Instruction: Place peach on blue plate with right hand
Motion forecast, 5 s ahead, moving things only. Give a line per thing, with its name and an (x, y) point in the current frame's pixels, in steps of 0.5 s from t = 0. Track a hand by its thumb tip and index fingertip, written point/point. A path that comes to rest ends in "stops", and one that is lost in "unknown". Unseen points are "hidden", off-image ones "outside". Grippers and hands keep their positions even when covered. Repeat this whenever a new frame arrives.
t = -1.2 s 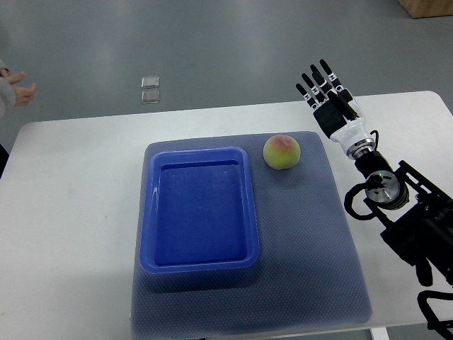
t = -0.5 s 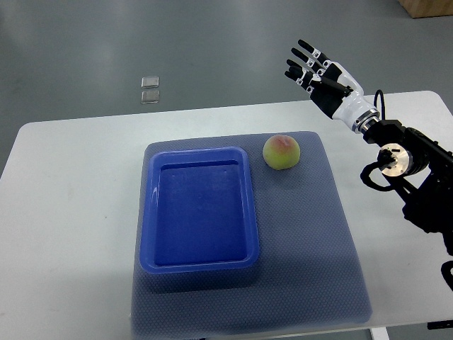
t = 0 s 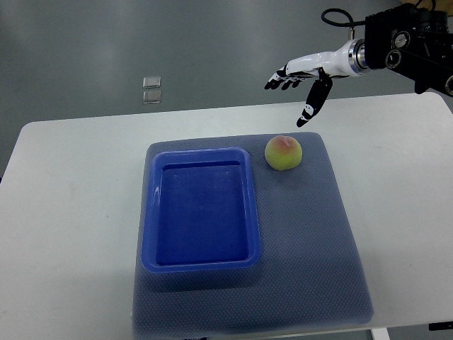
yellow-red peach: (282, 152) (282, 152) (282, 152) (280, 146) (274, 112) (242, 96) (197, 125) (196, 171) (202, 193) (201, 199) (204, 198)
right black-and-white robot hand: (299, 125)/(266, 88) (294, 140)/(263, 105) (289, 155)/(260, 122) (283, 161)/(257, 130) (278, 130)/(252, 102) (249, 115)/(220, 90) (205, 144)/(175, 119) (201, 188)/(177, 164) (211, 208)/(184, 182) (203, 170)/(175, 130) (211, 105)/(194, 55)

